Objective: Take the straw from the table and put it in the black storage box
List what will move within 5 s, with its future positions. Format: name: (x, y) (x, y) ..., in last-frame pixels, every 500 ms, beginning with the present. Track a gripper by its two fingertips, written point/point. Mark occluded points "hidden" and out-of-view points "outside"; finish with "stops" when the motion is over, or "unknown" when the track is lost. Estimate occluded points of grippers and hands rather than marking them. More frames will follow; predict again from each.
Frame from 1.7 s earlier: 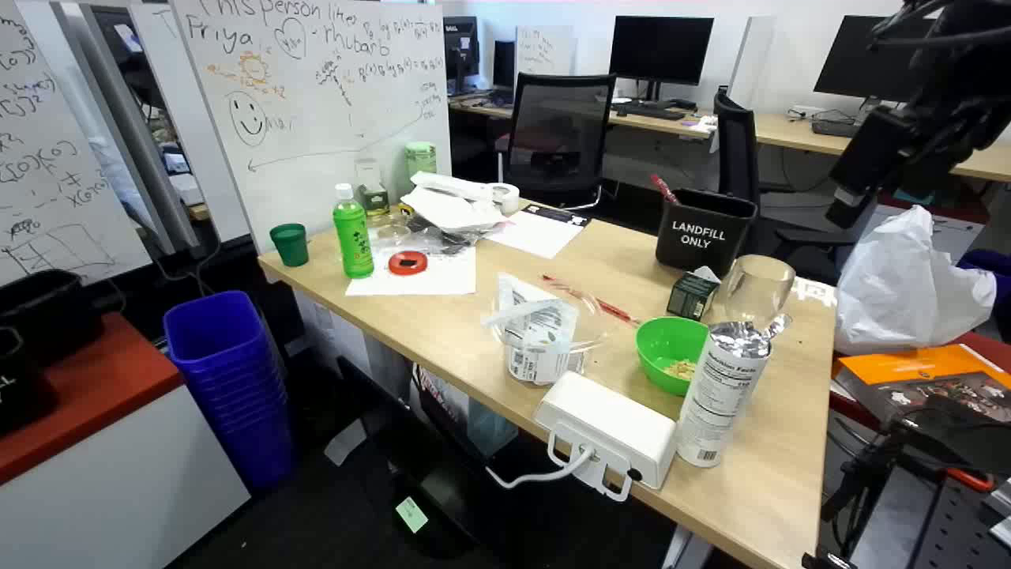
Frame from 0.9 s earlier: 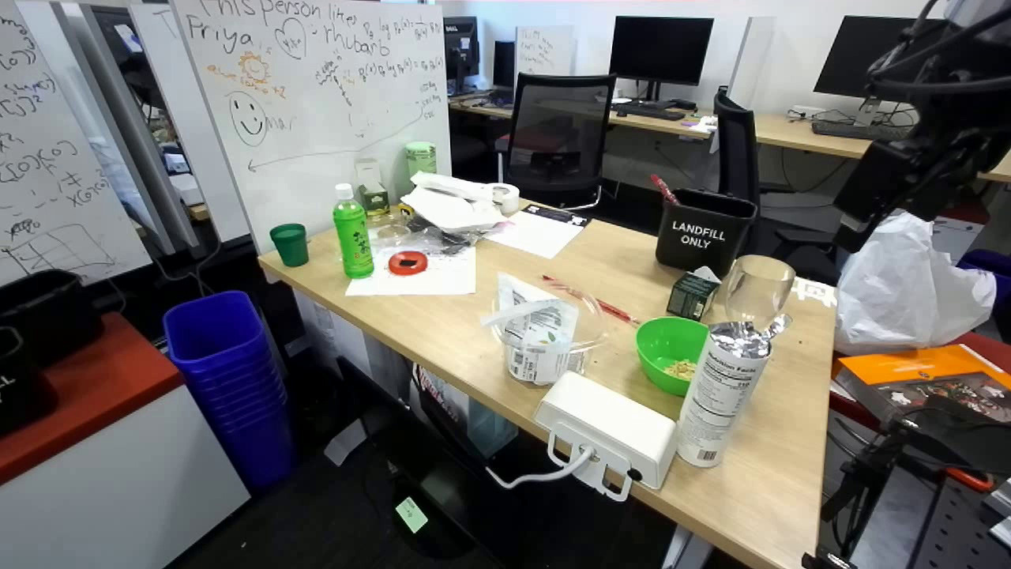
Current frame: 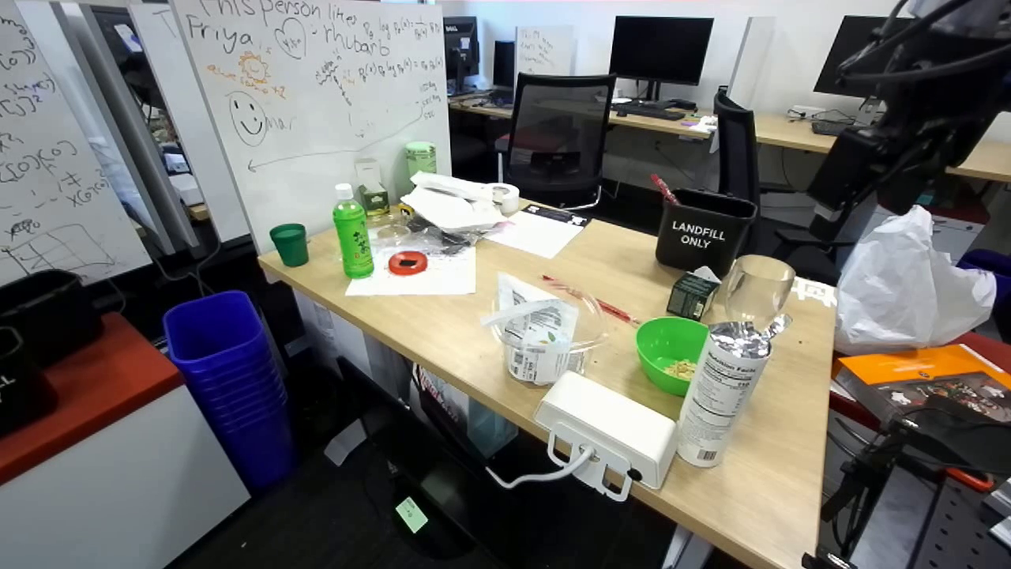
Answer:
gripper: (886, 206)/(821, 233) (815, 194)/(755, 213) (780, 182)/(723, 202) (781, 181)/(724, 201) (764, 173)/(713, 199) (691, 208)/(655, 229) (661, 209)/(633, 228) (660, 209)/(632, 228) (661, 213)/(634, 232) (644, 243)/(623, 263) (621, 266)/(600, 286)

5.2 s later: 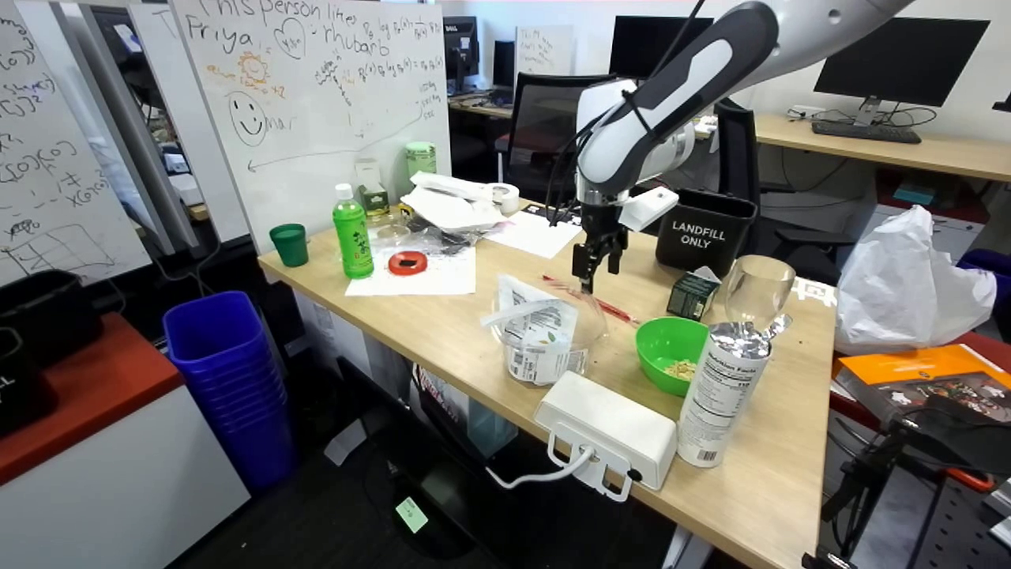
red wrapped straw: (591, 300) (591, 300) (591, 300) (591, 300) (591, 300) (591, 300) (591, 300) (590, 299) (587, 285) (578, 250) (583, 211)
gripper: (611, 272)/(589, 291) (603, 274)/(577, 292) (607, 269)/(579, 287) (606, 269)/(579, 287) (607, 273)/(580, 292) (607, 285)/(581, 303) (595, 291)/(580, 302) (587, 297)/(584, 299) (588, 288)/(587, 288) (577, 252)/(577, 252) (584, 212)/(583, 212)

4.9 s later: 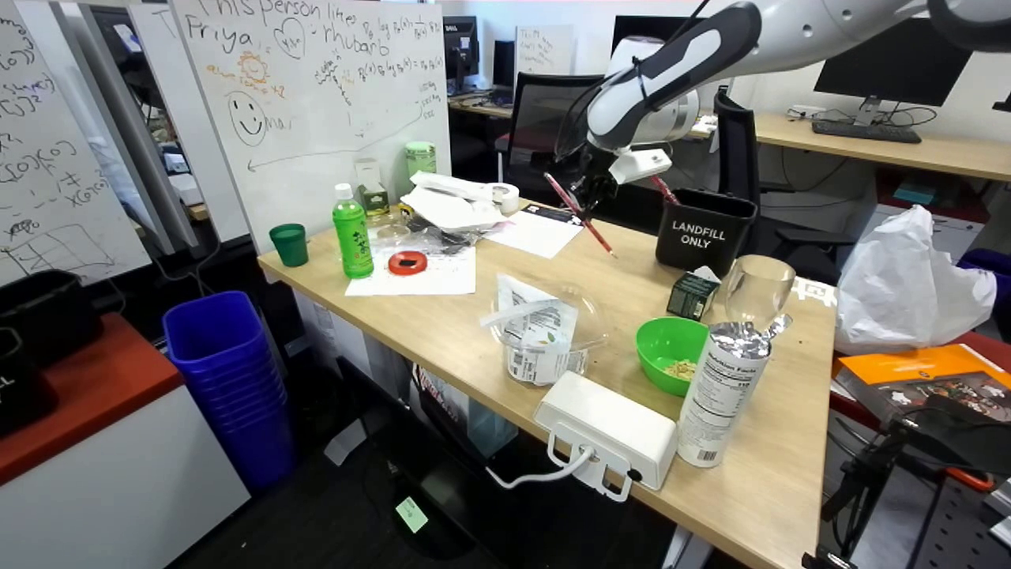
red wrapped straw: (580, 215) (603, 185) (634, 174) (657, 172) (659, 168) (661, 136) (693, 101) (697, 134) (701, 165) (699, 180) (699, 200)
gripper: (582, 216)/(581, 217) (602, 187)/(602, 188) (632, 170)/(632, 170) (657, 174)/(656, 175) (658, 173)/(657, 174) (656, 137)/(656, 137) (696, 105)/(695, 105) (699, 144)/(699, 144) (701, 156)/(700, 157) (696, 172)/(695, 172) (698, 173)/(685, 177)

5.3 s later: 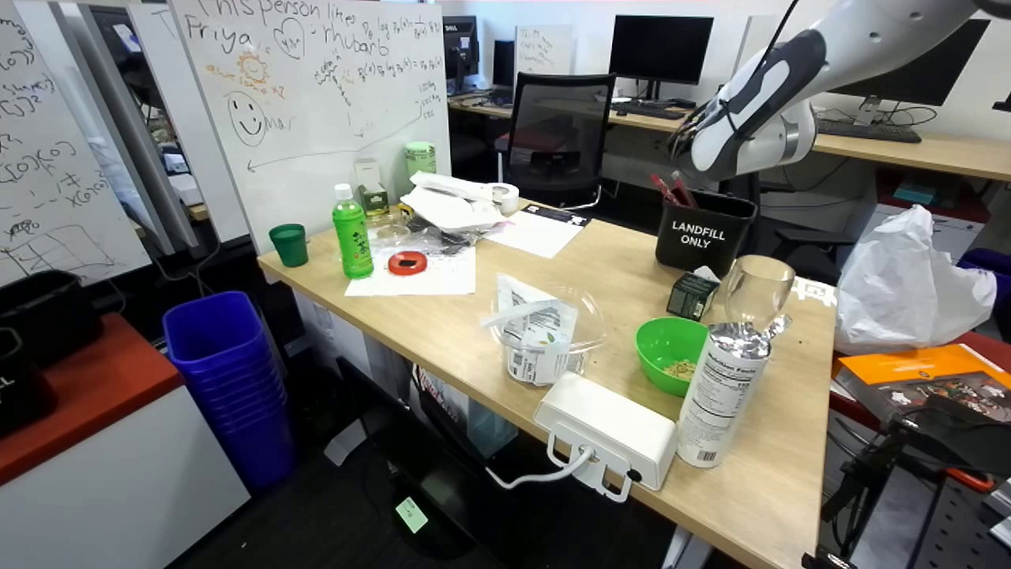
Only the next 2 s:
gripper: (701, 149)/(674, 155) (702, 130)/(667, 135) (697, 145)/(666, 153) (691, 159)/(675, 172) (696, 169)/(686, 183)

